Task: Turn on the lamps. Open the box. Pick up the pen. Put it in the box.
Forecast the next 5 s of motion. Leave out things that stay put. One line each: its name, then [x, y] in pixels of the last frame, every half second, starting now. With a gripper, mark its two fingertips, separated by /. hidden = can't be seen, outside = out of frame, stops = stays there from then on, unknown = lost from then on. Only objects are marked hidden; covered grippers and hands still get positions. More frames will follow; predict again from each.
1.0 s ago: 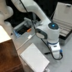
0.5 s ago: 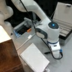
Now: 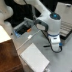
black pen: [51, 46] [51, 41] [51, 36] [51, 31] [54, 29] [56, 26] [57, 25] [58, 25] [59, 26] [59, 27] [58, 27]
gripper: [52, 47]/[51, 46] [51, 43]/[51, 42] [51, 37]/[51, 36] [52, 32]/[53, 31] [53, 30]/[54, 29] [54, 27]/[55, 27] [55, 25]/[56, 25] [56, 25]/[57, 24] [58, 27]/[58, 26] [58, 27]/[59, 27] [57, 28]/[57, 27]

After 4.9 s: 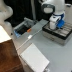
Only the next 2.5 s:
gripper: [57, 28]/[58, 27] [56, 28]/[57, 27] [55, 29]/[59, 25] [54, 27]/[58, 23] [52, 27]/[57, 22] [49, 30]/[55, 25]

